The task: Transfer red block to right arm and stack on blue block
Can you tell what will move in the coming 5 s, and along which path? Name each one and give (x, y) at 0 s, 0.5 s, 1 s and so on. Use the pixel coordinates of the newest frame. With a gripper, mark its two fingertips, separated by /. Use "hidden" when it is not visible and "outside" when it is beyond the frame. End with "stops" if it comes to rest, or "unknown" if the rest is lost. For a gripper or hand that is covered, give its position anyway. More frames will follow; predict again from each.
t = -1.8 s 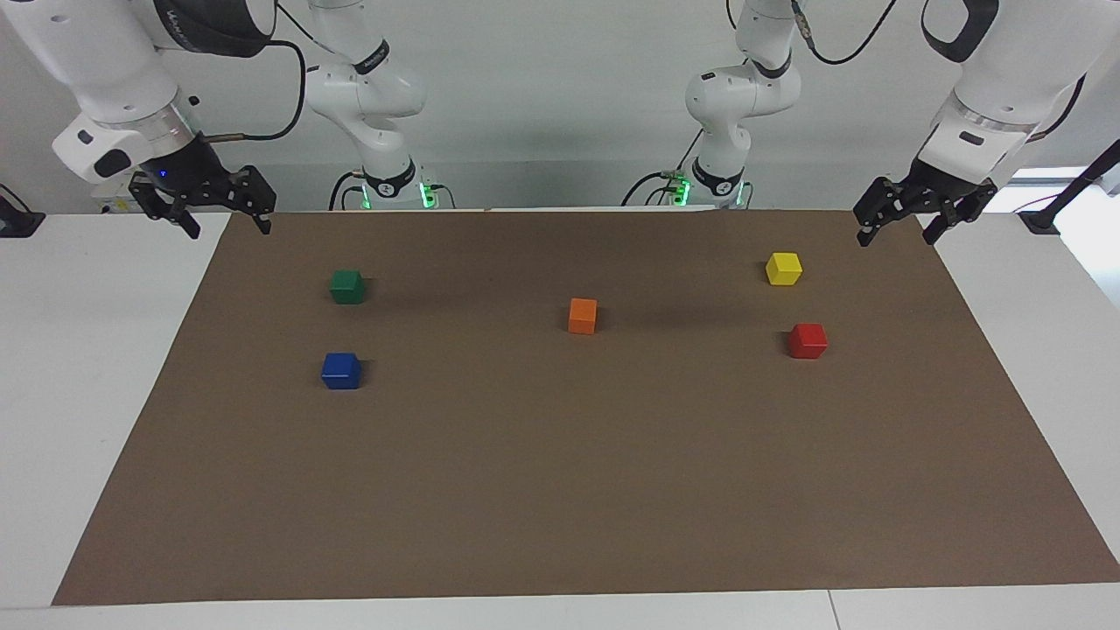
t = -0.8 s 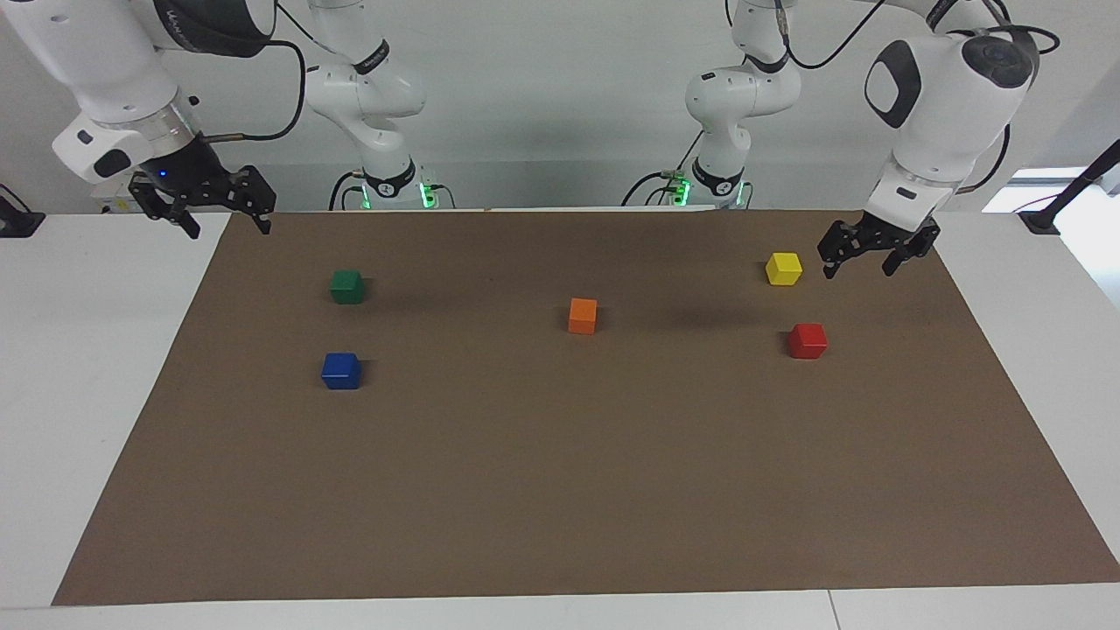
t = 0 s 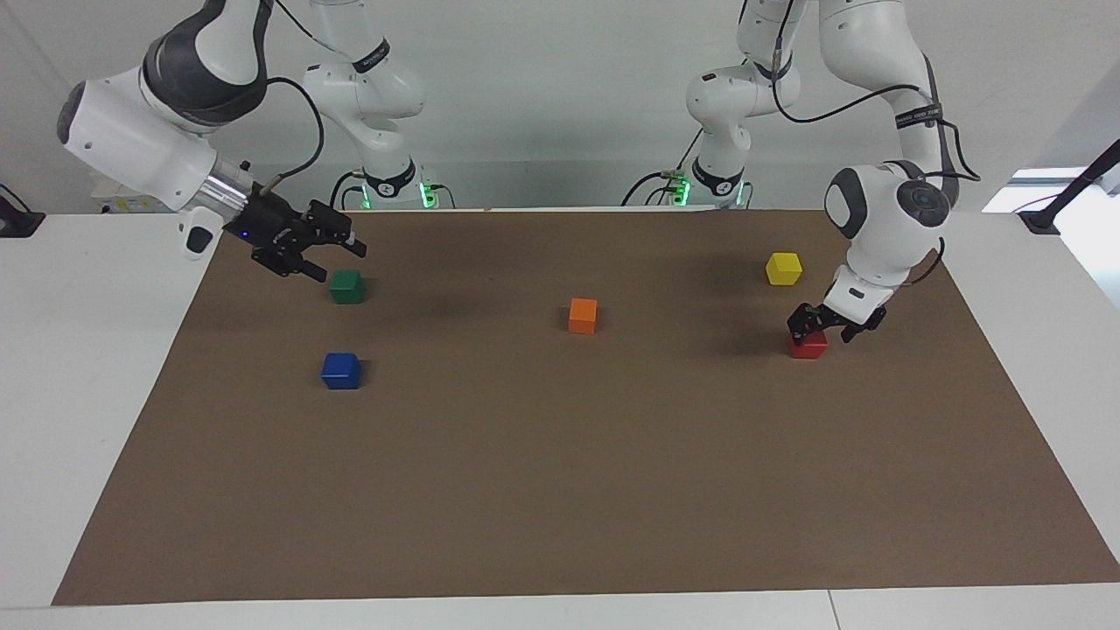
red block: (807, 341) (807, 341) (807, 339) (803, 304) (679, 208) (611, 182) (601, 185) (585, 189) stops
robot's left gripper: (800, 342)/(845, 338) (787, 341)/(831, 338) (792, 347)/(816, 344) (772, 292)/(794, 284) (663, 220)/(678, 205) (601, 198)/(607, 177) (593, 207)/(587, 184) (583, 215)/(577, 192) (573, 212)/(568, 189) (575, 212)/(569, 188) (629, 224)/(618, 185)
robot's right gripper: (326, 276)/(364, 253) (380, 293)/(393, 257) (451, 260)/(442, 221) (486, 238)/(452, 204) (546, 215)/(502, 188) (576, 211)/(531, 190) (590, 214)/(549, 192) (602, 205)/(558, 185) (606, 195)/(572, 180) (607, 195)/(580, 182) (608, 194)/(582, 180)

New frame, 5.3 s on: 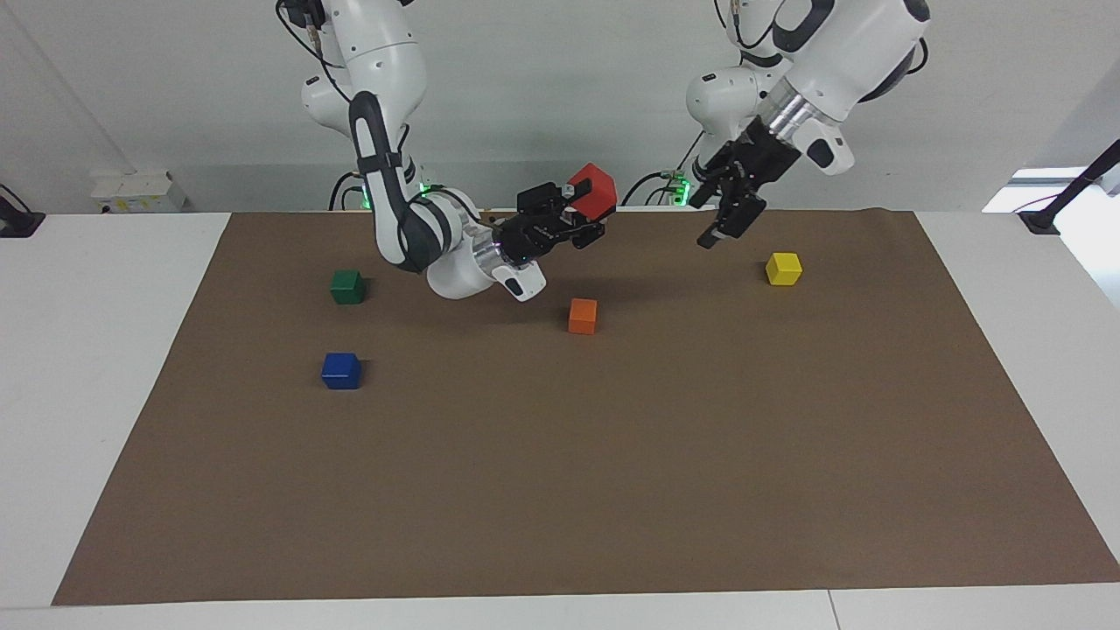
red block: (591, 191) (571, 162) (522, 191) (443, 238) (382, 277) (339, 316) (333, 347) (334, 354) stops
robot's left gripper: (701, 244)/(691, 207) (812, 265)/(833, 240) (868, 259)/(919, 240) (867, 250)/(921, 236) (865, 249)/(921, 237) (855, 246)/(912, 237) (853, 240)/(910, 233) (848, 240)/(905, 232) stops
robot's right gripper: (616, 201)/(593, 184) (597, 178)/(587, 155) (541, 216)/(552, 198) (432, 261)/(459, 251) (349, 293)/(380, 291) (323, 340)/(353, 343) (320, 363)/(350, 367) (324, 369)/(353, 373) (321, 369)/(350, 373) (315, 373)/(345, 378) (305, 364)/(352, 374)

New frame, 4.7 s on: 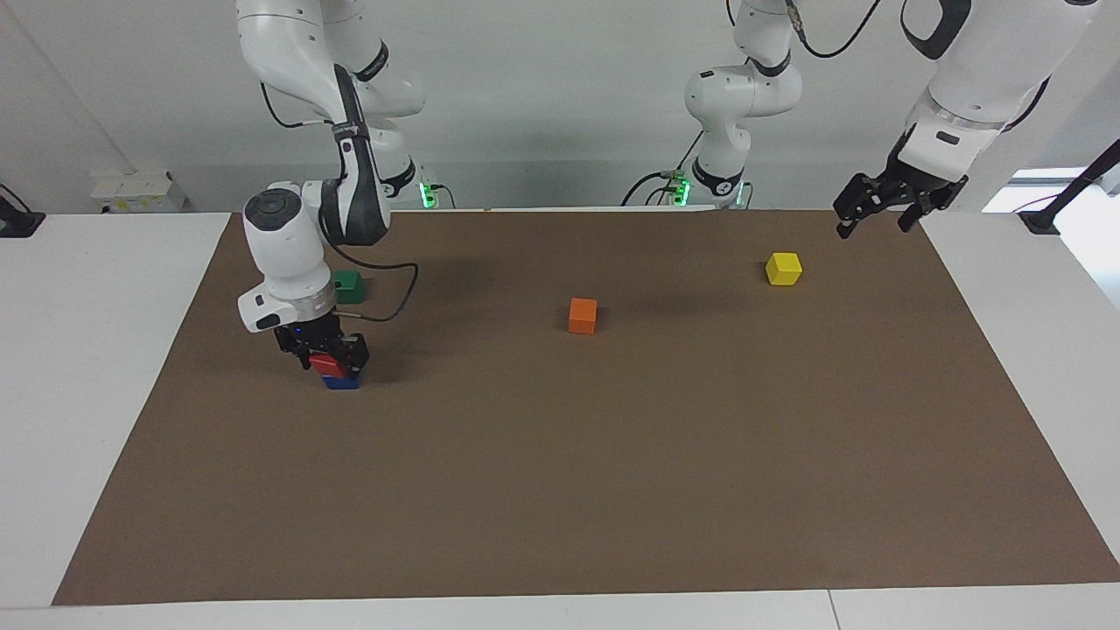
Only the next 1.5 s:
robot's right gripper: (311, 369)/(352, 377) (284, 352)/(336, 361) (249, 285)/(312, 284) (225, 231)/(291, 225)

